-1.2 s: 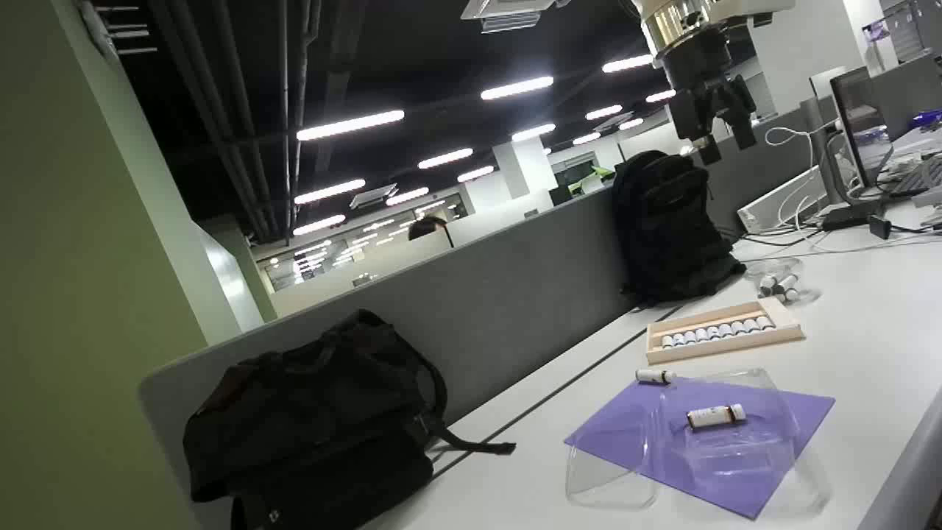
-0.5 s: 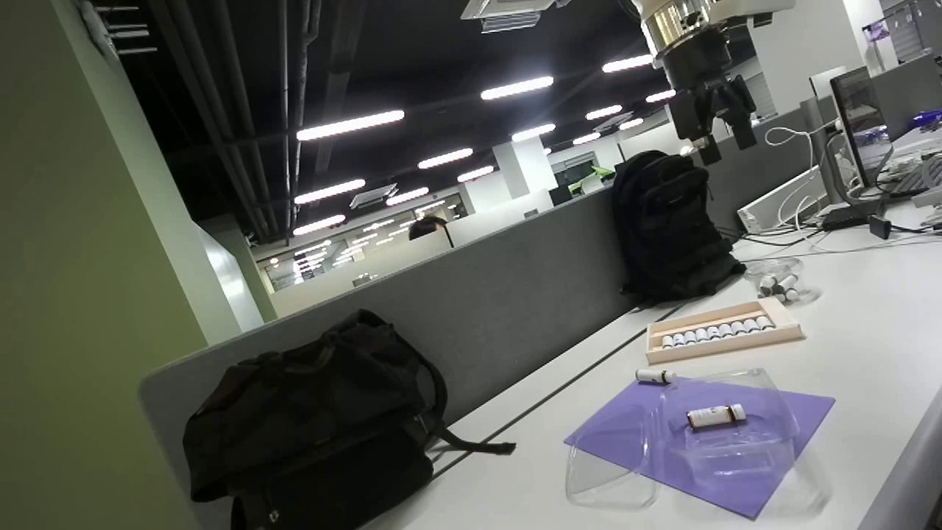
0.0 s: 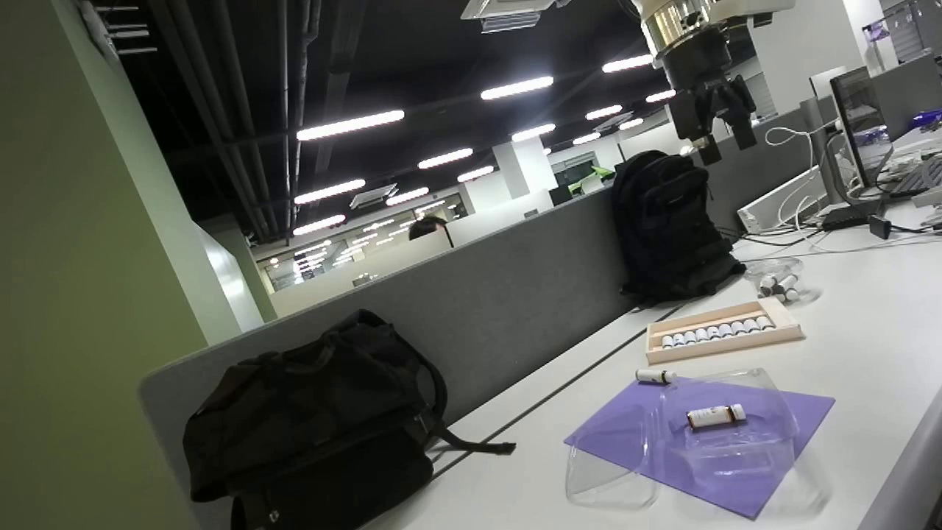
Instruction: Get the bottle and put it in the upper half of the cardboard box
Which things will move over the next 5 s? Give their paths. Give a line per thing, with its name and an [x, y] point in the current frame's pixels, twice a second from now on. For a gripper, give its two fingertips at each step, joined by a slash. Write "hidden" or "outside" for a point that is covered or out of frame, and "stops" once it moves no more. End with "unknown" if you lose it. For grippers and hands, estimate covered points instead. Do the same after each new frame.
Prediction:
gripper: [747, 148]/[715, 162] [735, 192]/[710, 205] [703, 263]/[681, 281] [683, 283]/[662, 303] [683, 282]/[661, 301] [652, 293]/[633, 311] [646, 322]/[630, 340] [654, 355]/[639, 371] [652, 368]/[644, 376] [654, 354]/[653, 354] [660, 342]/[650, 345]

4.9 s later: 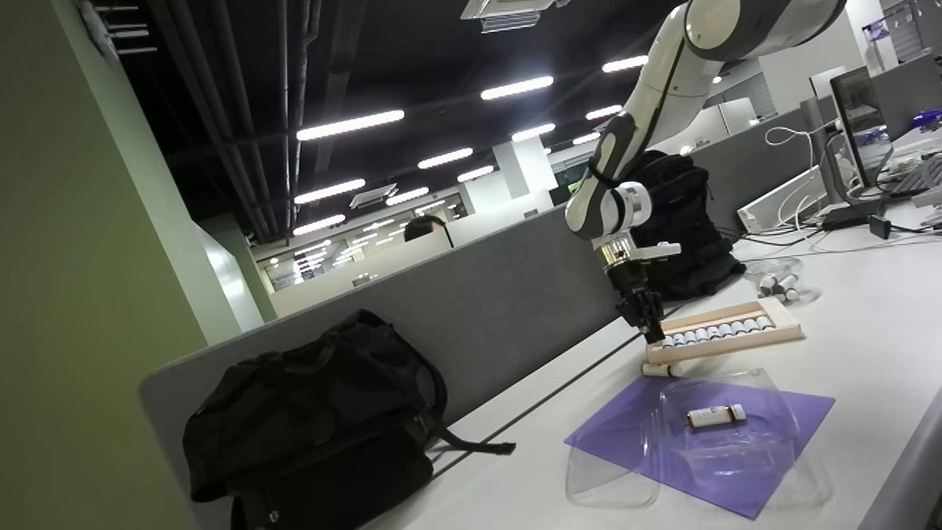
small white-labelled bottle: [662, 371] [662, 371] [662, 371] [658, 355] [650, 320] [671, 306] [685, 303] [691, 302] [695, 306] [699, 312] [695, 317]
gripper: [660, 340]/[654, 343] [661, 352]/[643, 360] [669, 368]/[652, 377] [660, 366]/[654, 370] [648, 322]/[640, 324] [672, 300]/[662, 301] [689, 302]/[679, 303] [692, 302]/[681, 301] [701, 299]/[690, 297] [703, 309]/[692, 307] [700, 312]/[690, 310]

